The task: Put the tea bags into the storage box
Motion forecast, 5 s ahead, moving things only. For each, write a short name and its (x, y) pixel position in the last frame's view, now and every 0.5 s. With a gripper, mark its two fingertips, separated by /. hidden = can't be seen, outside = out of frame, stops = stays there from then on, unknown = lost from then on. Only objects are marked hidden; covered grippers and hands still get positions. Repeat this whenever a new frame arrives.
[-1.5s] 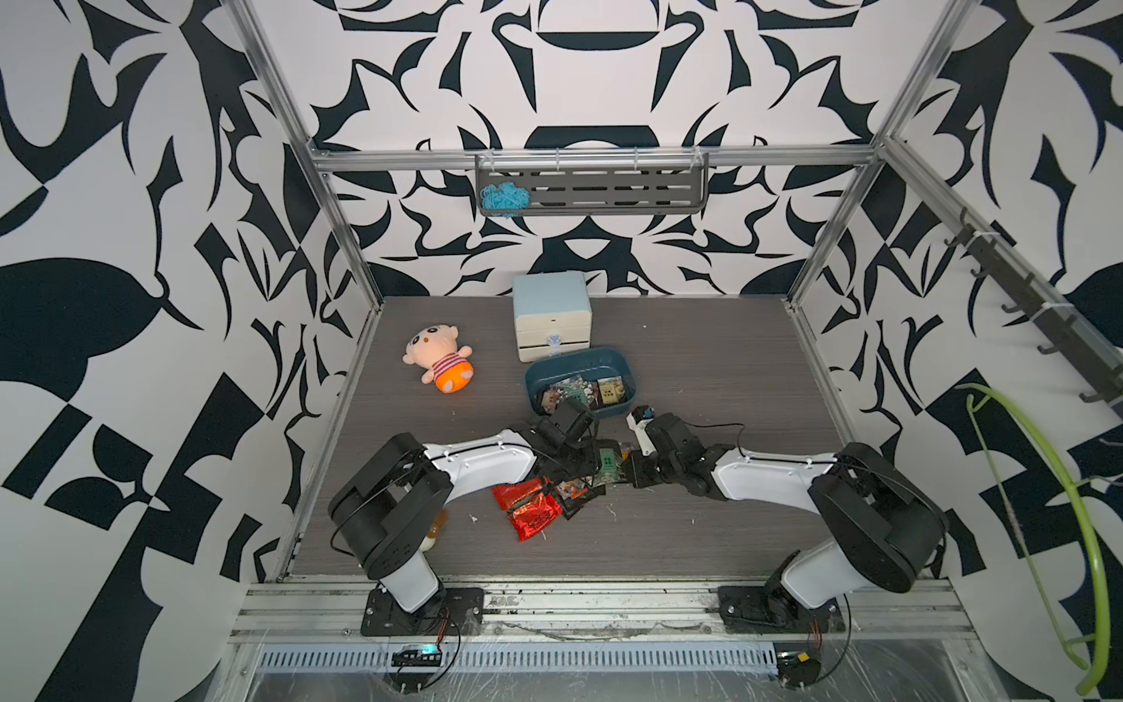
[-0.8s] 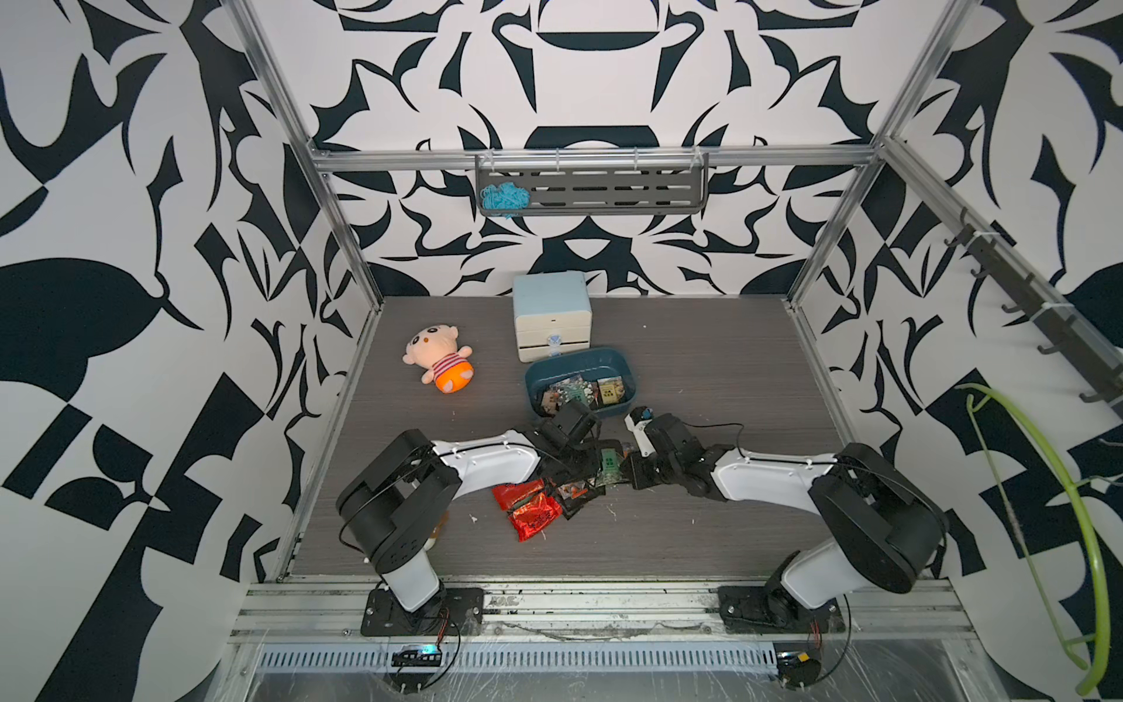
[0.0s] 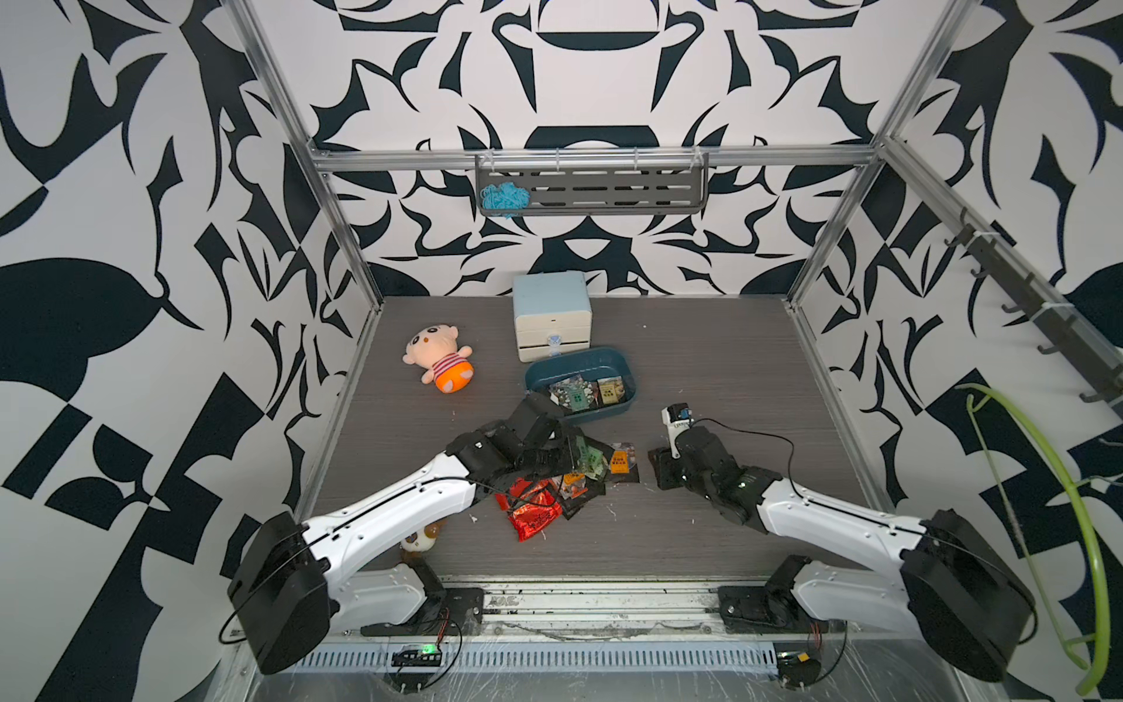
green-label tea bag: (595, 455) (586, 424) (577, 393) stops
green-label tea bag: (590, 462) (590, 462) (590, 462) (590, 462) (590, 462) (590, 462) (590, 462) (590, 462) (593, 462) (594, 463) (580, 439)
left gripper: (579, 460)/(579, 455) (582, 421)/(580, 417) (584, 383)/(581, 379) (586, 391)/(574, 388) (547, 397)/(547, 381) (551, 439)/(551, 423) (561, 474)/(567, 459) (570, 475)/(575, 461) (579, 469)/(580, 460) (585, 464)/(585, 459) (573, 441)/(573, 435)
right gripper: (656, 476)/(651, 456) (660, 476)/(654, 456) (663, 476)/(658, 456) (662, 481)/(658, 462) (662, 481)/(658, 462) (656, 472)/(651, 453) (617, 464)/(610, 448) (612, 467)/(605, 451) (613, 467)/(606, 451) (619, 470)/(612, 453) (642, 464)/(636, 445)

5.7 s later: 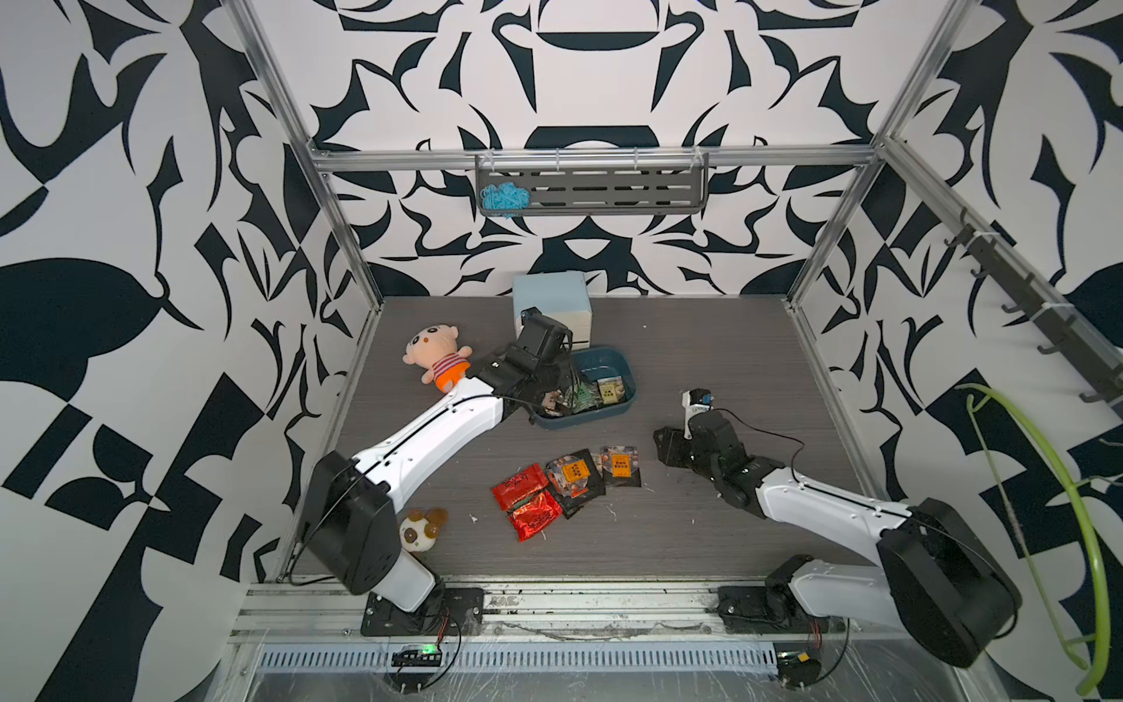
left gripper: (568, 386)/(567, 381) (573, 388)/(567, 384) (569, 388)/(559, 382) (552, 404)/(552, 389) (586, 453)/(590, 437) (604, 472)/(608, 456) (612, 478)/(617, 463) (613, 477)/(618, 463) (615, 476)/(619, 463) (616, 476)/(619, 463) (616, 469)/(623, 455)
right gripper: (660, 456)/(656, 437) (657, 458)/(652, 438) (652, 463)/(647, 443) (652, 459)/(646, 440) (653, 460)/(646, 442) (647, 473)/(641, 456) (641, 478)/(637, 462) (636, 477)/(633, 461) (633, 472)/(630, 461) stops

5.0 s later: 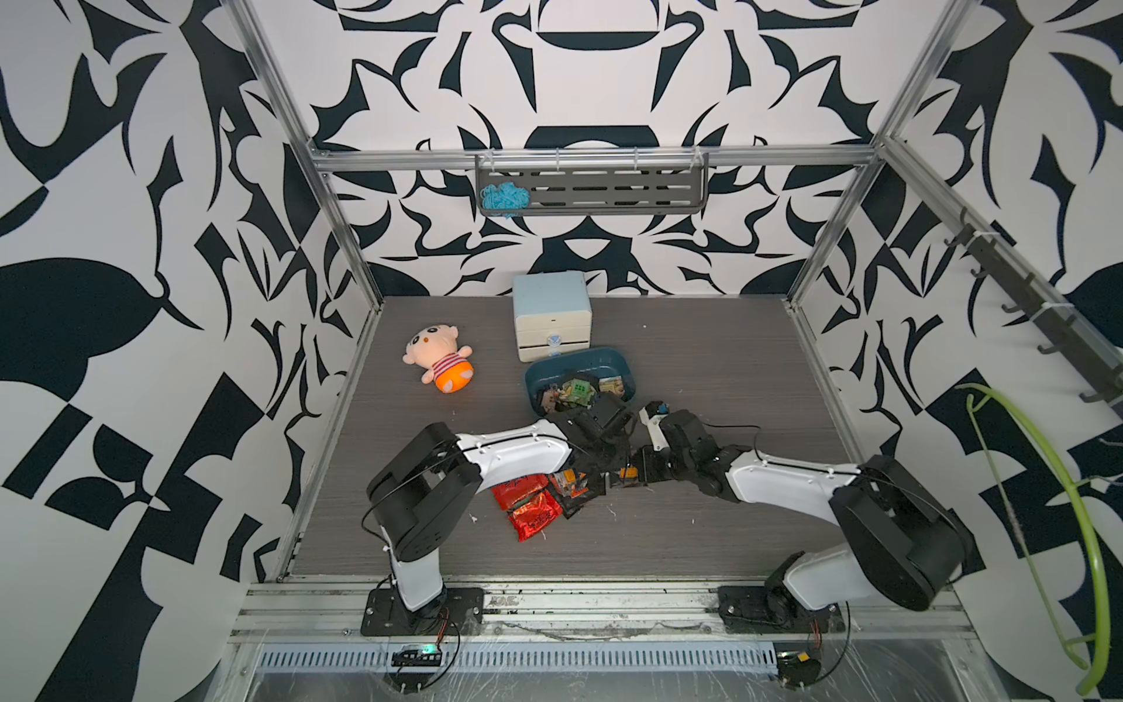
orange-label tea bag: (625, 467) (669, 439) (629, 406) (598, 383) (602, 390) stops
left gripper: (616, 469)/(623, 455) (593, 428)/(598, 412) (569, 428)/(573, 412) (556, 428)/(559, 412) (567, 430)/(570, 414) (572, 430)/(576, 414) (573, 430)/(577, 414) (564, 437)/(567, 422) (547, 474)/(552, 458) (548, 483)/(553, 468) (553, 484)/(559, 469)
right gripper: (637, 467)/(635, 462) (681, 446)/(679, 441) (643, 410)/(642, 404) (612, 383)/(610, 378) (600, 388)/(597, 374) (639, 404)/(635, 386) (639, 452)/(632, 435) (623, 487)/(614, 473) (609, 486)/(602, 470) (603, 481)/(596, 465) (601, 481)/(595, 465)

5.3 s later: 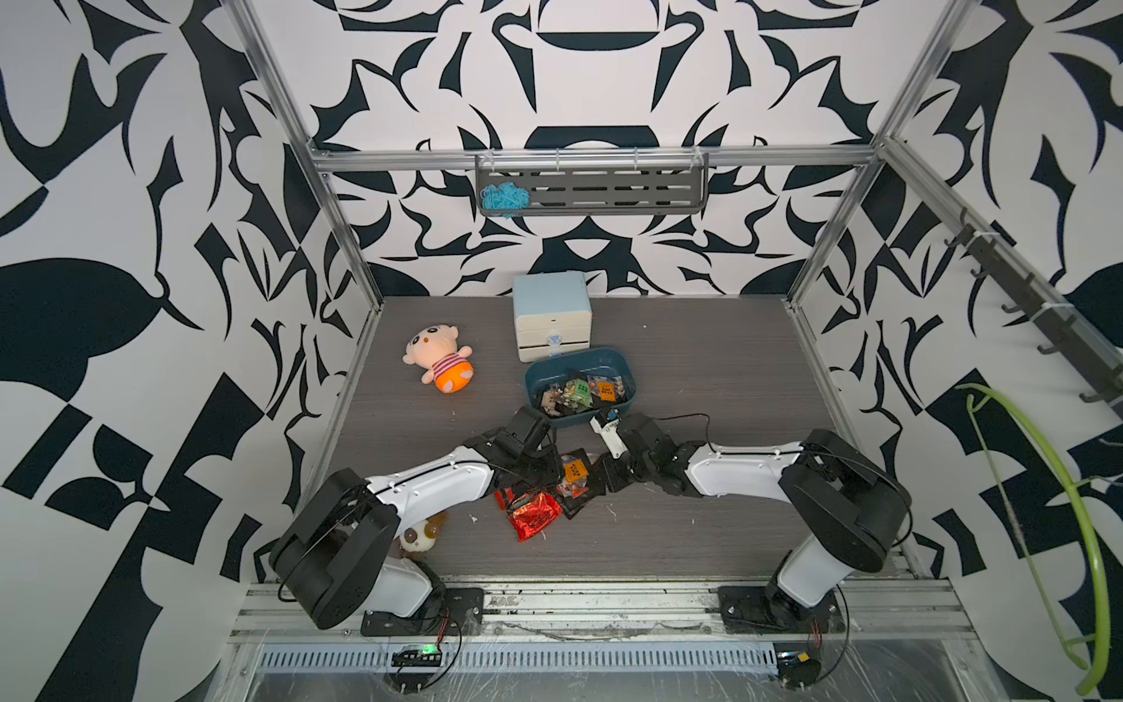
orange-label tea bag: (574, 474) (577, 471) (581, 469) (584, 457) (588, 443) (603, 401) (600, 382) stops
left gripper: (556, 484)/(561, 470) (563, 480)/(565, 470) (568, 476)/(568, 469) (574, 461)/(574, 454) (580, 443)/(580, 436) (594, 401)/(593, 395) (595, 377)/(591, 372) (588, 380)/(583, 374) (575, 388)/(575, 373) (559, 422)/(560, 406) (556, 456)/(560, 440)
right gripper: (600, 481)/(595, 465) (600, 481)/(595, 465) (601, 481)/(596, 465) (626, 474)/(622, 456) (656, 466)/(654, 445) (660, 461)/(658, 440) (661, 460)/(660, 439) (660, 463)/(657, 442) (657, 466)/(652, 445) (649, 471)/(642, 451) (629, 476)/(622, 458)

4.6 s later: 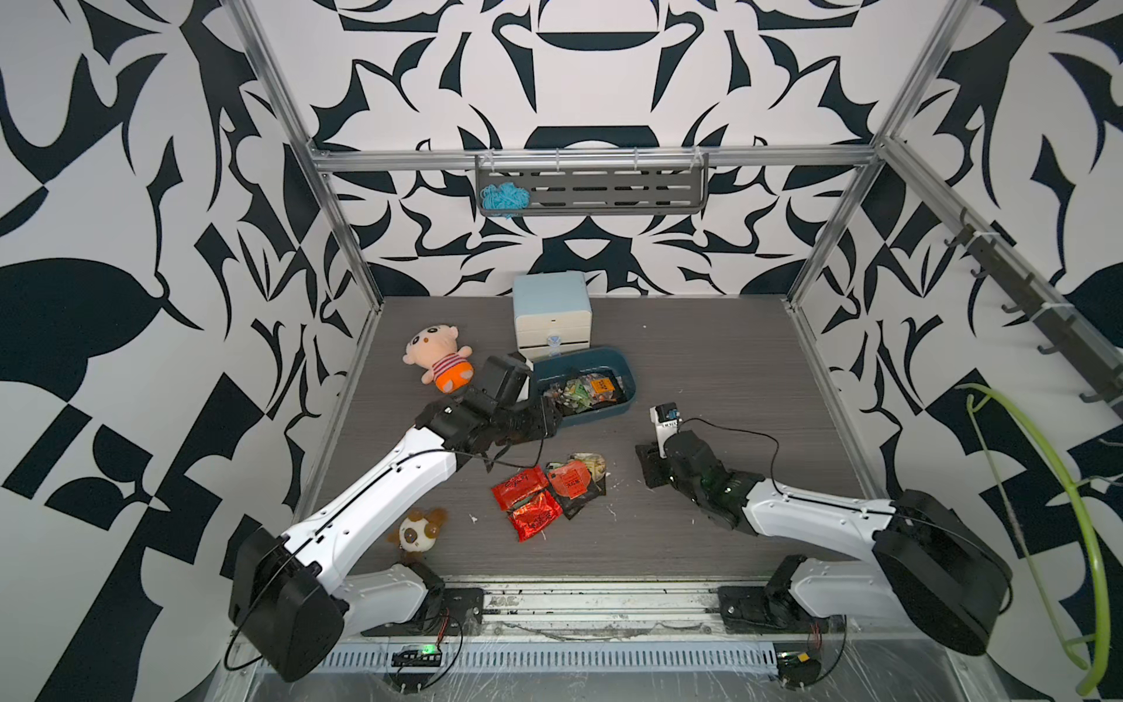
red-label tea bag: (570, 479) (570, 479) (570, 479) (570, 479) (570, 479) (570, 479) (572, 478) (573, 463) (572, 430) (571, 397) (571, 383)
left gripper: (555, 433)/(556, 418) (556, 464)/(561, 448) (557, 490)/(564, 474) (555, 497)/(561, 481) (555, 497)/(561, 482) (556, 494)/(562, 482) (560, 489)/(564, 481) (565, 472)/(565, 466) (568, 435)/(566, 430) (571, 399)/(567, 394) (566, 413)/(565, 402)
right gripper: (646, 472)/(639, 453) (623, 478)/(615, 461) (603, 484)/(595, 468) (595, 490)/(587, 474) (591, 491)/(584, 475) (591, 490)/(584, 474) (591, 490)/(585, 474) (595, 489)/(589, 473) (605, 486)/(597, 469) stops

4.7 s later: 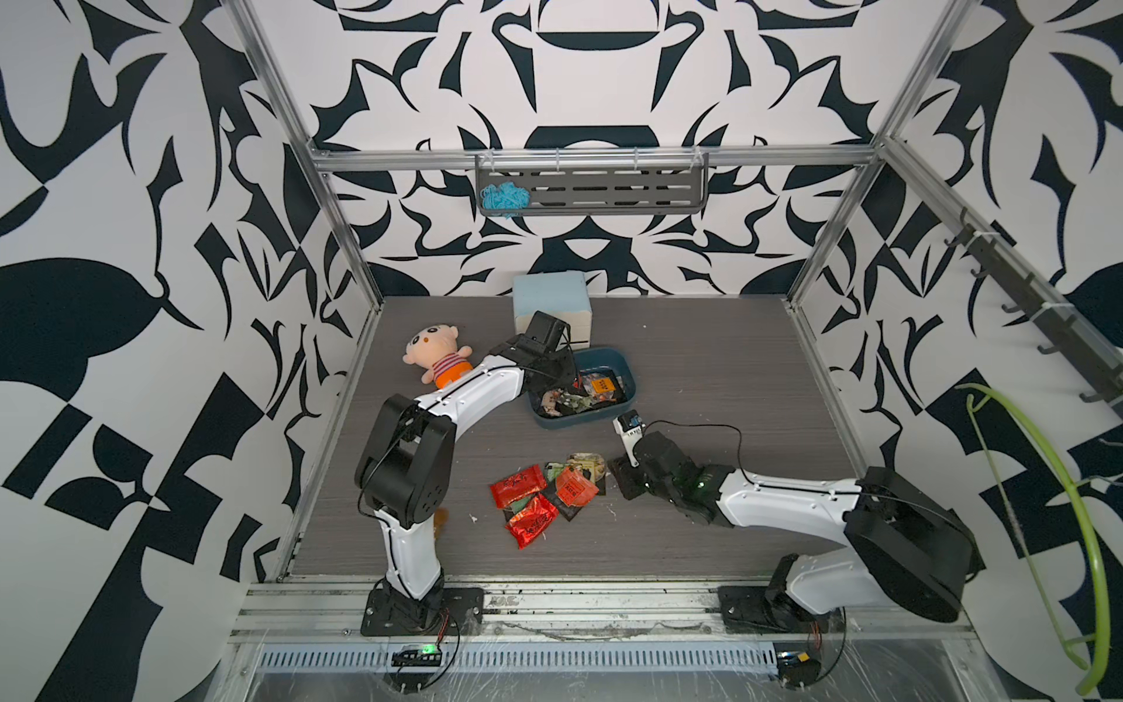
red-label tea bag: (572, 490) (572, 490) (572, 490) (575, 490) (577, 488) (578, 487) (590, 461) (616, 400) (618, 378) (605, 383) (605, 383)
left gripper: (572, 384)/(567, 379) (561, 432)/(564, 418) (572, 505)/(579, 490) (575, 505)/(582, 491) (573, 505)/(580, 491) (572, 497)/(579, 482) (554, 460)/(558, 444) (549, 448)/(552, 432) (551, 454)/(559, 443) (552, 464)/(567, 459) (550, 470)/(566, 464)
right gripper: (618, 483)/(609, 465) (599, 489)/(590, 473) (591, 493)/(584, 479) (590, 493)/(584, 479) (590, 490)/(586, 483) (592, 488)/(588, 483) (604, 469)/(601, 464) (629, 412)/(628, 407) (637, 387)/(635, 376) (628, 397)/(626, 379) (608, 440)/(606, 423)

